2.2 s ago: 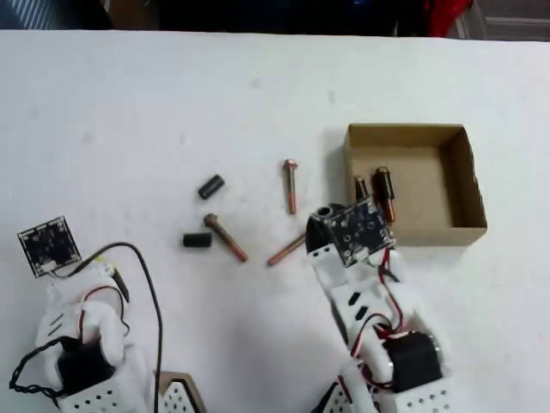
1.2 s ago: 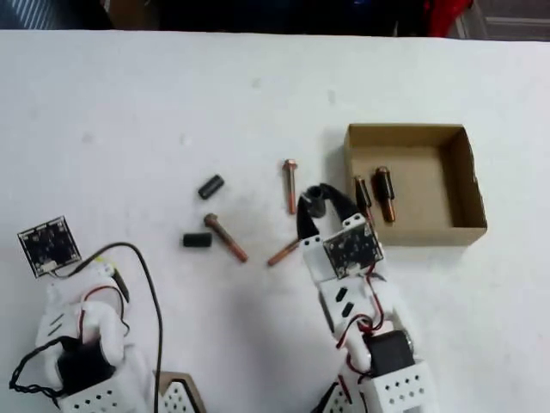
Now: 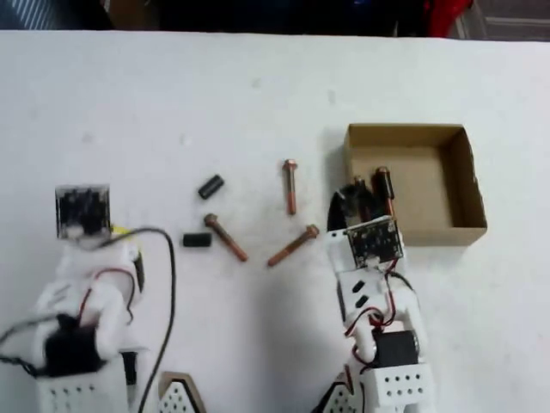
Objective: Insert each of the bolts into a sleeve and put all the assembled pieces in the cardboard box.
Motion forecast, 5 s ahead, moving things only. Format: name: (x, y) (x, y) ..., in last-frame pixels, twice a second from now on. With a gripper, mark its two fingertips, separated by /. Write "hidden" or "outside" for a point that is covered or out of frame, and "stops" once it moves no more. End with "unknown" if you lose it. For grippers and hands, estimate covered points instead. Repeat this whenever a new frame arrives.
black sleeve: (350, 201) (368, 200) (392, 196) stops
copper bolt: (290, 186) (290, 186) (290, 186) hidden (290, 186) (290, 186) (274, 194) (257, 192) (228, 193) (163, 210) (159, 237)
left gripper: (103, 225)/(113, 225) (175, 189)/(185, 192) (241, 182)/(263, 206) (265, 185)/(299, 205) (279, 175)/(309, 183) (278, 178)/(301, 182) (273, 177)/(284, 181) (256, 174)/(267, 177) (225, 174)/(238, 177) (159, 192)/(172, 194) (154, 220)/(167, 222)
right gripper: (338, 193)/(357, 185) (357, 190)/(377, 185) (382, 186)/(403, 184) stops

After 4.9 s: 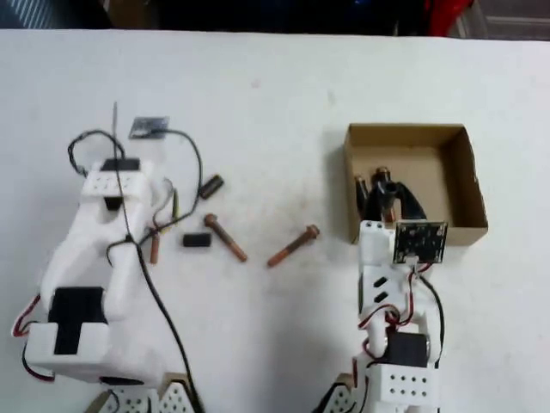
black sleeve: (388, 196) (388, 196) (388, 196) (388, 196) (388, 196) (356, 199) (308, 207) (268, 221) (246, 231) stops
copper bolt: (157, 236) (165, 241) (166, 241) (166, 241) (167, 239) (154, 226) (142, 213) (136, 203) (138, 193) (170, 182) (222, 168)
left gripper: (153, 219)/(165, 221) (158, 224)/(176, 225) (158, 224)/(177, 226) (159, 223)/(177, 225) (161, 221)/(174, 223) (149, 208)/(161, 210) (135, 197)/(148, 199) (128, 194)/(142, 195) (130, 191)/(147, 192) (162, 181)/(182, 183) (213, 165)/(235, 169)
right gripper: (378, 186)/(400, 183) (377, 186)/(399, 183) (377, 186)/(399, 183) (377, 186)/(399, 183) (377, 186)/(399, 183) (345, 189)/(366, 184) (296, 198)/(315, 190) (255, 215)/(272, 204) (232, 226)/(249, 211) stops

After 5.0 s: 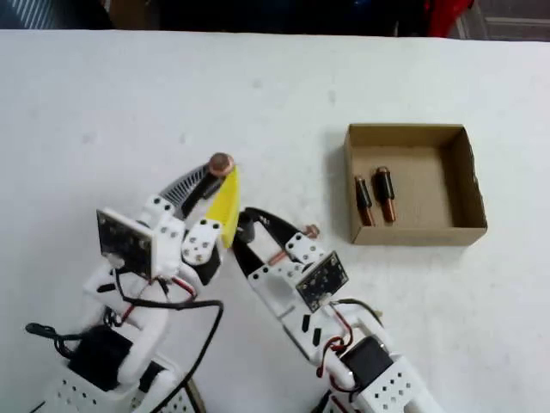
black sleeve: (245, 227) (245, 227) (244, 230) (243, 233) (244, 232) (245, 231) (246, 230) (251, 228) (272, 226) (305, 223) (335, 212)
copper bolt: (222, 168) (226, 174) (226, 188) (230, 210) (236, 216) (241, 222) (246, 225) (251, 224) (272, 222) (305, 220) (335, 211)
left gripper: (213, 165)/(235, 169) (218, 170)/(239, 175) (218, 185)/(239, 190) (222, 207)/(245, 211) (228, 207)/(260, 219) (234, 207)/(275, 228) (225, 199)/(272, 222) (160, 180)/(211, 188) (106, 192)/(146, 189) (103, 221)/(110, 221) (109, 240)/(117, 241)
right gripper: (231, 223)/(247, 208) (231, 223)/(247, 208) (230, 225)/(247, 210) (230, 228)/(247, 213) (231, 227)/(247, 212) (231, 226)/(247, 211) (231, 225)/(247, 210) (237, 223)/(253, 209) (258, 221)/(276, 208) (290, 218)/(311, 207) (320, 206)/(342, 197)

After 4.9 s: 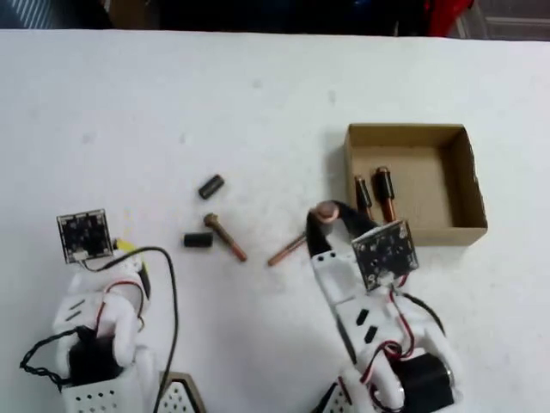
black sleeve: (327, 218) (370, 189) (388, 182) (407, 175) (405, 184) (403, 182) (399, 173) (384, 176) hidden hidden (384, 176)
copper bolt: (327, 216) (370, 193) (389, 187) (408, 182) (407, 190) (405, 188) (400, 181) (386, 182) hidden (386, 182) (386, 182)
left gripper: (108, 238)/(117, 239) (110, 246)/(119, 247) (114, 248)/(124, 249) (119, 250)/(128, 251) (119, 250)/(129, 251) (119, 250)/(129, 251) (119, 250)/(129, 251) (119, 250)/(129, 251) (119, 250)/(129, 251) (118, 248)/(127, 249) (101, 249)/(111, 250)
right gripper: (311, 212)/(333, 201) (357, 184)/(378, 178) (378, 180)/(398, 175) (399, 176)/(417, 171) (394, 185)/(414, 180) (387, 182)/(416, 177) (404, 161)/(434, 156) (384, 158)/(417, 151) (347, 175)/(378, 164) (331, 175)/(361, 162) (293, 218)/(320, 203)

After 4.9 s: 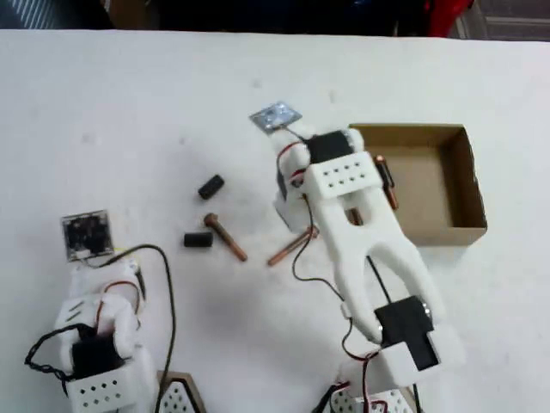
left gripper: (106, 248)/(115, 249) (84, 256)/(94, 256) (81, 258)/(90, 258) (75, 262)/(84, 261) (75, 262)/(85, 261) (77, 262)/(86, 261) stops
right gripper: (297, 218)/(323, 203) (281, 218)/(307, 200) (229, 226)/(250, 204) (200, 246)/(212, 219) (201, 255)/(210, 227) (195, 256)/(200, 229) (191, 253)/(196, 230) (187, 249)/(193, 231) (185, 244)/(190, 228) (176, 221)/(182, 203) (232, 228)/(242, 209)

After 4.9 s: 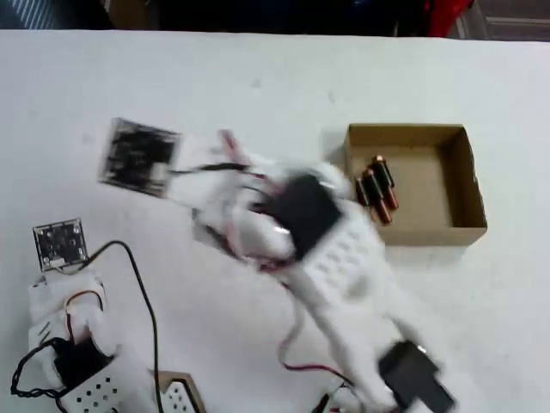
black sleeve: hidden hidden (349, 245) (335, 229) (318, 207) (312, 199) (309, 204) (303, 204) (303, 199) (308, 197) (312, 195)
left gripper: (80, 261)/(89, 261) (80, 261)/(89, 261) (80, 261)/(89, 261) (83, 259)/(92, 260) (93, 255)/(102, 256) (97, 247)/(106, 250) (106, 231)/(114, 235) (145, 220)/(154, 224) (178, 222)/(196, 221) (197, 227)/(227, 219) (205, 230)/(235, 214)
right gripper: (215, 226)/(223, 206) (302, 236)/(319, 219) (325, 244)/(345, 227) (320, 231)/(341, 215) (304, 205)/(325, 192) (296, 194)/(317, 182) (294, 200)/(314, 188) (288, 200)/(309, 188) (289, 195)/(308, 184) (294, 192)/(314, 181) (297, 190)/(318, 180)

